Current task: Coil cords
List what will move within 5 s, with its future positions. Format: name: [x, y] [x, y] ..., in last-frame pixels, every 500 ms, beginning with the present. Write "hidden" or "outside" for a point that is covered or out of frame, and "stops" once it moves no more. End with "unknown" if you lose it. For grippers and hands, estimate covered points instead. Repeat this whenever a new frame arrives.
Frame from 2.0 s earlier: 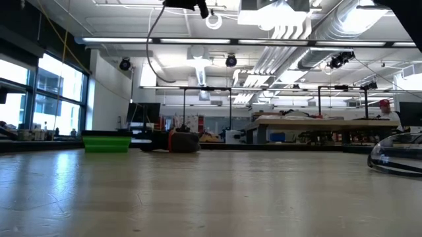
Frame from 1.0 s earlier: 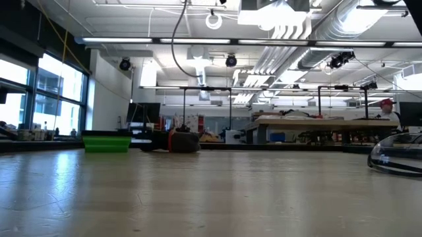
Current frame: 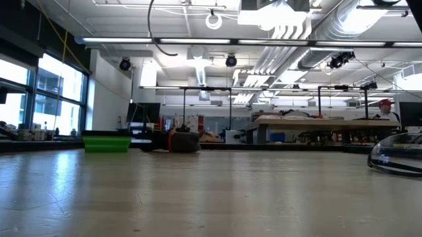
black cord: [150, 30] [175, 19] [194, 10] [188, 12] [182, 15] [176, 17] [173, 17] [169, 18] [162, 11] hidden hidden

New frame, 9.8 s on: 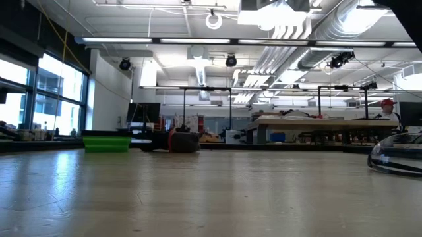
black cord: hidden [164, 3] hidden hidden [153, 3] [152, 4] [150, 7] [147, 10] [143, 11] [142, 11] [144, 8]

